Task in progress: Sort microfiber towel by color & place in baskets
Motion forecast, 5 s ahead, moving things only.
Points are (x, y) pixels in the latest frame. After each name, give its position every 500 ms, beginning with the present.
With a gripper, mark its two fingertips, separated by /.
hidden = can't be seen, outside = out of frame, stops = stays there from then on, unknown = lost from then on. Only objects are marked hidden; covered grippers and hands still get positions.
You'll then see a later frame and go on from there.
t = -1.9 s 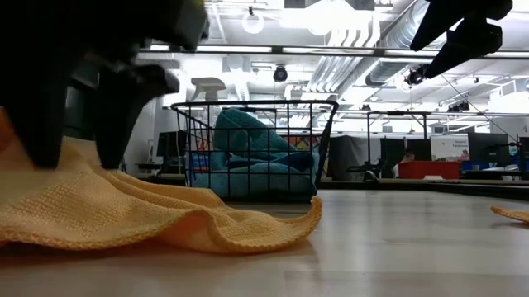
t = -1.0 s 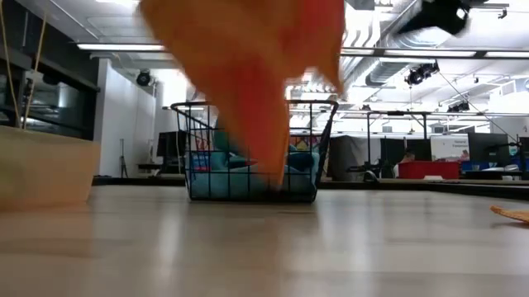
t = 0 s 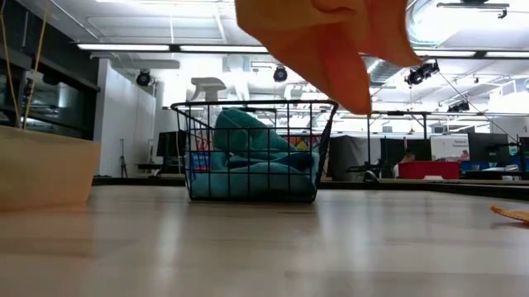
orange microfiber towel: (326, 23) (347, 15) (459, 10) hidden hidden hidden hidden hidden hidden hidden hidden
robot's left gripper: outside outside outside outside outside outside outside outside (153, 35)/(153, 33) stops
robot's right gripper: outside/(309, 22) outside/(310, 3) (420, 18)/(419, 19) outside outside outside outside outside outside (421, 25)/(421, 25) (415, 53)/(415, 53)

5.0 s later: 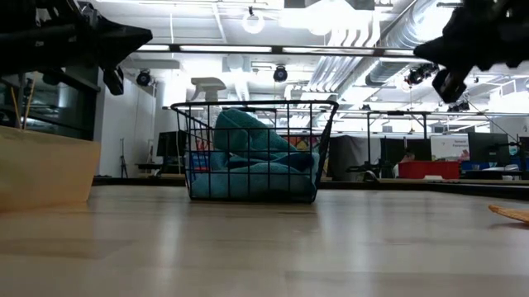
robot's left gripper: (152, 35)/(152, 35) (152, 35)/(152, 35) (152, 36)/(152, 36) (152, 36)/(152, 36) (132, 25)/(132, 25) (133, 41)/(133, 41) (132, 70)/(132, 70) stops
robot's right gripper: (415, 53)/(415, 53) (415, 60)/(415, 60) (414, 81)/(414, 81) (416, 73)/(416, 73) stops

